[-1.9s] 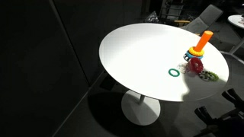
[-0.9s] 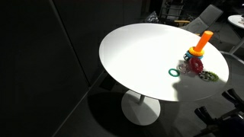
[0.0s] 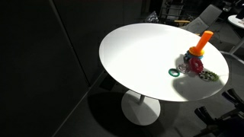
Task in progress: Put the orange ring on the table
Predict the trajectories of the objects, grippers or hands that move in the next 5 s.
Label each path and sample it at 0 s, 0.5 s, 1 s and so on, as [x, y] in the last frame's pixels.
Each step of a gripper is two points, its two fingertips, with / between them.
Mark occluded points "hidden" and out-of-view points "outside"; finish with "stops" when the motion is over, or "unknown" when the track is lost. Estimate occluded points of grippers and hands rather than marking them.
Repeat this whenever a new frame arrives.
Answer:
gripper: [239, 19]/[222, 20] [234, 29]/[215, 31] [238, 30]/[218, 32] [235, 34]/[215, 35] [235, 34]/[215, 35] [234, 35]/[215, 35] [232, 40]/[214, 40] [225, 44]/[209, 43] [219, 49]/[204, 48] [213, 52]/[199, 51] [210, 53]/[196, 53]

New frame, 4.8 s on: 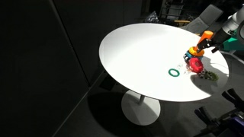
orange ring: [196, 51] [196, 51] [196, 51] [196, 51] [196, 51] [196, 50] [198, 47] [201, 40] [202, 33] [203, 28] [204, 27]
orange stacking post with striped base: [198, 48] [198, 48] [198, 48] [198, 48] [197, 47] [197, 47] [197, 46] [196, 45] [195, 44] [193, 43] [192, 44]
blue ring: [194, 55] [194, 55] [194, 55] [194, 55] [194, 55] [194, 54] [194, 53] [193, 52] [191, 51] [189, 50] [188, 52]
gripper: [211, 53]/[197, 52] [208, 53]/[194, 53] [205, 54]/[191, 54] [205, 53]/[190, 54] [203, 52]/[191, 52] [202, 51]/[192, 51] [203, 49]/[194, 49] [206, 42]/[197, 42] [209, 34]/[199, 34] [210, 30]/[200, 30] [211, 28]/[200, 28]

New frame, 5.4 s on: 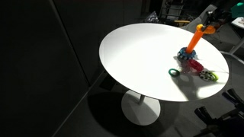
orange ring: [206, 29] [213, 31] [219, 32] [224, 33] [227, 35] [228, 40] [229, 47] [230, 52] [227, 56] [218, 59] [213, 61]
gripper: [213, 31]/[202, 31] [222, 34]/[210, 35] [228, 34]/[217, 35] [233, 33]/[221, 35] [236, 36]/[224, 37] [236, 42]/[225, 44] [238, 48]/[227, 50] [239, 53]/[228, 55] [236, 57]/[226, 59] [225, 59]/[217, 62] [222, 59]/[211, 63]

